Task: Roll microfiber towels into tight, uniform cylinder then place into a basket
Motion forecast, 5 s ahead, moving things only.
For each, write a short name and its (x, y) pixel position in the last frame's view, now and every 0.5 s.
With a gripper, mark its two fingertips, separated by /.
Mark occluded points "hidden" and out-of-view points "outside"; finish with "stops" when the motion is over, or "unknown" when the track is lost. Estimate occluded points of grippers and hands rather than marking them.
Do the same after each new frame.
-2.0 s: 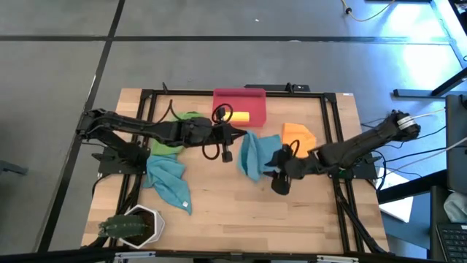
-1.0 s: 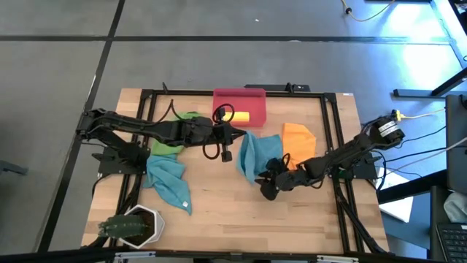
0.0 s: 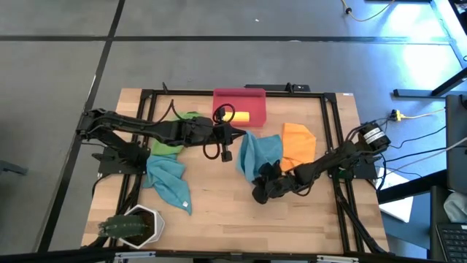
blue microfiber towel: (259, 155) (257, 151) (249, 146) (240, 154) (240, 165) (254, 163) (261, 163) (259, 165) (258, 167) stops
robot's left gripper: (245, 132)/(245, 132) (240, 124)/(240, 124) (226, 113)/(226, 113) (210, 138)/(210, 138) (204, 134)/(204, 134) (201, 120)/(201, 120) (226, 141)/(226, 142) (240, 147)/(240, 152) (241, 155)/(241, 160) (255, 153)/(254, 158) (256, 150)/(255, 155)
robot's right gripper: (252, 183)/(253, 182) (270, 163)/(270, 162) (283, 139)/(283, 139) (285, 164)/(285, 164) (286, 151)/(286, 151) (278, 132)/(278, 131) (273, 135)/(273, 135) (270, 160)/(270, 160) (271, 189)/(271, 189) stops

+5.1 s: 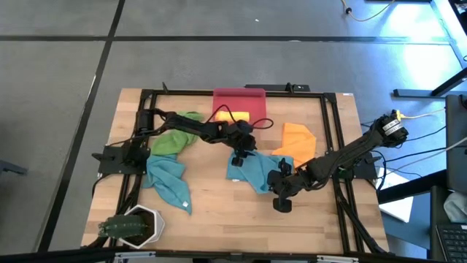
blue microfiber towel: (258, 169) (258, 169) (258, 169) (258, 169) (258, 169) (258, 169) (257, 168) (256, 166) (250, 175) (237, 200) (234, 190)
robot's left gripper: (256, 150)/(255, 155) (258, 153)/(257, 157) (256, 155)/(256, 155) (252, 153)/(252, 153) (252, 154)/(252, 154) (252, 153)/(252, 153) (252, 153)/(252, 153) (248, 143)/(248, 143) (224, 151)/(224, 151) (200, 172)/(200, 172) (207, 148)/(207, 148)
robot's right gripper: (270, 191)/(270, 191) (269, 192)/(269, 191) (280, 172)/(282, 169) (280, 179)/(282, 171) (279, 177)/(279, 170) (275, 176)/(276, 169) (271, 177)/(271, 172) (268, 170)/(268, 170) (275, 181)/(275, 181) (274, 204)/(273, 204) (275, 161)/(275, 161)

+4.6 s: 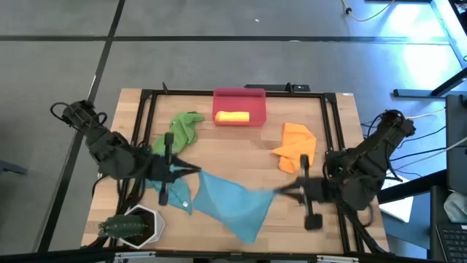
blue microfiber towel: (234, 205) (234, 186) (237, 175) (247, 161) (247, 171) stops
robot's left gripper: (200, 167)/(200, 167) (209, 145)/(209, 145) (215, 131)/(215, 131) (216, 130)/(216, 130) (217, 153)/(217, 153) (218, 168)/(218, 168) (218, 177)/(217, 178) (219, 177)/(216, 183) (225, 157)/(224, 163) (223, 171)/(221, 177) (223, 174)/(221, 180)
robot's right gripper: (274, 189)/(274, 189) (274, 160)/(274, 159) (276, 137)/(276, 137) (275, 136)/(275, 136) (275, 166)/(275, 166) (278, 177)/(278, 177) (276, 185)/(276, 182) (275, 185)/(275, 178) (272, 175)/(273, 171) (270, 188)/(270, 185) (272, 194)/(272, 190)

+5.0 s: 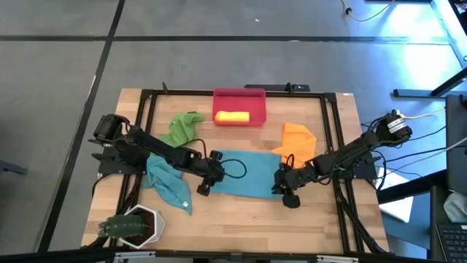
blue microfiber towel: (247, 174) (247, 174) (247, 174) (247, 174) (249, 177) (249, 180) (248, 182) (247, 184) (245, 184) (244, 181) (243, 179)
robot's left gripper: (223, 174)/(221, 180) (229, 180)/(228, 186) (224, 175)/(223, 180) (224, 172)/(224, 177) (222, 176)/(222, 181) (224, 164)/(224, 169) (230, 164)/(230, 169) (243, 194)/(242, 199) (247, 205)/(246, 211) (233, 202)/(231, 207) (228, 189)/(226, 194)
robot's right gripper: (272, 194)/(272, 190) (266, 168)/(266, 165) (276, 170)/(276, 170) (276, 184)/(276, 184) (273, 193)/(273, 193) (258, 216)/(258, 216) (258, 199)/(258, 199) (250, 168)/(250, 167) (245, 161)/(245, 161) (253, 158)/(253, 158) (260, 161)/(260, 161)

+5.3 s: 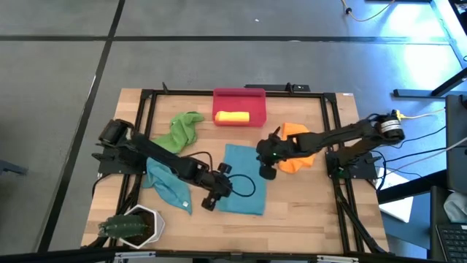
robot's left gripper: (229, 189)/(227, 194) (225, 186)/(223, 191) (223, 189)/(221, 194) (224, 186)/(222, 191) (224, 185)/(222, 190) (221, 192)/(219, 197) (223, 198)/(220, 206) (222, 195)/(218, 207) (223, 196)/(220, 209) (226, 197)/(224, 209) (225, 199)/(225, 205)
robot's right gripper: (257, 161)/(257, 161) (261, 199)/(260, 196) (266, 213)/(262, 203) (264, 216)/(259, 206) (259, 213)/(258, 210) (255, 203)/(255, 203) (254, 190)/(254, 189) (253, 183)/(253, 183) stops

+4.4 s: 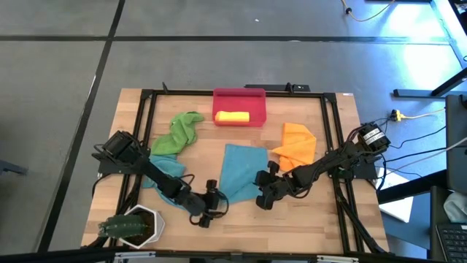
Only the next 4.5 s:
blue microfiber towel: (243, 174) (243, 174) (243, 175) (243, 176) (244, 176) (244, 177) (243, 182) (241, 194) (239, 193) (237, 186)
robot's left gripper: (227, 200)/(225, 212) (225, 198)/(225, 206) (225, 201)/(225, 201) (226, 200)/(226, 200) (226, 199)/(226, 199) (226, 199)/(226, 199) (225, 203)/(225, 203) (226, 221)/(226, 221) (221, 201)/(221, 201) (221, 181)/(221, 181)
robot's right gripper: (254, 184)/(254, 184) (255, 185)/(255, 185) (259, 197)/(260, 192) (262, 206)/(262, 199) (261, 212)/(261, 204) (262, 209)/(262, 207) (263, 212)/(263, 212) (264, 227)/(264, 227) (264, 210)/(264, 209) (262, 183)/(262, 183)

